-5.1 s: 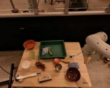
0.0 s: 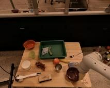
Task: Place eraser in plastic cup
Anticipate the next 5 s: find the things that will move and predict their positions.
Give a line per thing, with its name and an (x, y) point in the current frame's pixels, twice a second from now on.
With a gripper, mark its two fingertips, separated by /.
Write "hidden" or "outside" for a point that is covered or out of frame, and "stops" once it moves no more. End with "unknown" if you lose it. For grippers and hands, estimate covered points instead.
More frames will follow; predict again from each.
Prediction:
robot's right gripper: (80, 80)/(74, 67) (78, 82)/(72, 68) (71, 84)/(64, 69) (64, 84)/(58, 69) (58, 84)/(53, 69) (55, 84)/(52, 69) (52, 85)/(51, 69) (48, 86)/(47, 71) (47, 82)/(46, 73) (46, 80)/(45, 74) (45, 77)/(45, 74)

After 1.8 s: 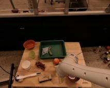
robot's right gripper: (60, 84)/(54, 69) (57, 84)/(52, 69) (53, 84)/(52, 69) (49, 85)/(49, 70) (47, 85)/(46, 72) (46, 81)/(46, 74) (45, 77)/(45, 74) (45, 79)/(44, 72) (45, 86)/(43, 71) stops

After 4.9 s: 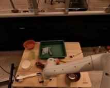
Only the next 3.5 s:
whiteboard eraser: (45, 79) (45, 79) (45, 78) (46, 78) (46, 78) (46, 78) stops
robot's right gripper: (45, 86)/(43, 72) (45, 85)/(44, 72) (46, 82)/(45, 75) (46, 79)/(46, 78) (46, 79)/(46, 78) (47, 80)/(46, 77) (48, 78)/(48, 76) (48, 78)/(48, 76)

